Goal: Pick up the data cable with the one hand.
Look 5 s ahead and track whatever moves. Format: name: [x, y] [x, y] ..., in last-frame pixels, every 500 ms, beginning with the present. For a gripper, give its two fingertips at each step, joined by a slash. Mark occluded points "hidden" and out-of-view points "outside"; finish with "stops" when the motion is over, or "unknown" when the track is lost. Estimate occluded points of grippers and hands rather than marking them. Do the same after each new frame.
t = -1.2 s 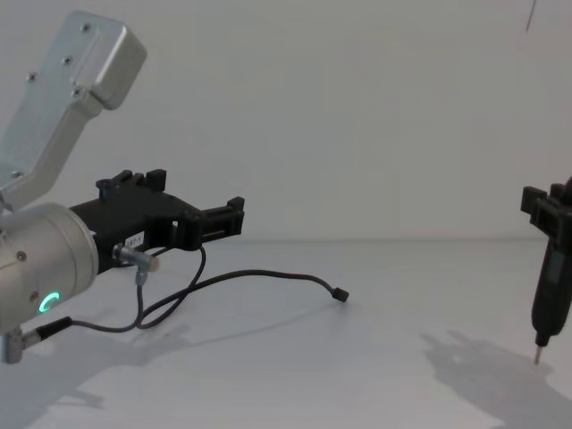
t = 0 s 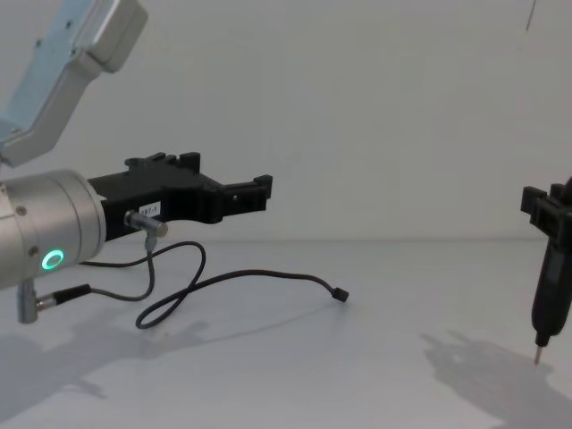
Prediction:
black data cable: [197, 282] [197, 282] [197, 282] [198, 285] [200, 288] [206, 290] [219, 294] [235, 302] [235, 296] [223, 282] [211, 277]
black voltage tester pen: [556, 272] [556, 272] [556, 272] [556, 272] [556, 272] [556, 272] [556, 272] [556, 272] [556, 272] [556, 267] [554, 246]
left gripper: [266, 186]/[194, 162] [290, 210]/[228, 181] [293, 279]/[250, 233] [288, 301]/[259, 263] [283, 324]/[267, 294] [275, 327]/[273, 311] [278, 318]/[279, 309] [277, 313]/[279, 302] [259, 287]/[262, 274] [235, 253]/[237, 238] [214, 244]/[217, 228]
right gripper: [529, 199]/[558, 195] [529, 199]/[558, 195] [529, 199]/[558, 195] [529, 199]/[558, 195] [529, 199]/[558, 195] [529, 199]/[558, 195] [529, 199]/[558, 195] [529, 199]/[558, 195] [529, 199]/[558, 195] [530, 194]/[558, 191] [534, 170]/[562, 170]

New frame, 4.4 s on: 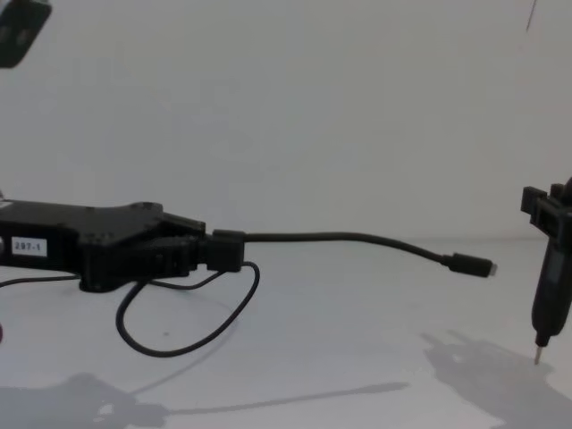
black data cable: [225, 282] [213, 278] [201, 273] [194, 271] stops
black voltage tester pen: [556, 272] [555, 250] [553, 229] [547, 208] [540, 190] [538, 171] [537, 155] [536, 154] [535, 158] stops
left gripper: [239, 255]/[241, 240] [218, 245]/[221, 230] [198, 236]/[201, 221] [185, 231]/[189, 215] stops
right gripper: [529, 199]/[558, 195] [533, 175]/[561, 175] [537, 151]/[565, 154] [539, 125]/[565, 127] [542, 105]/[566, 99] [549, 84]/[570, 82] [551, 67]/[570, 68] [550, 63]/[570, 65] [548, 69]/[570, 70] [547, 75]/[570, 74] [546, 75]/[570, 74]

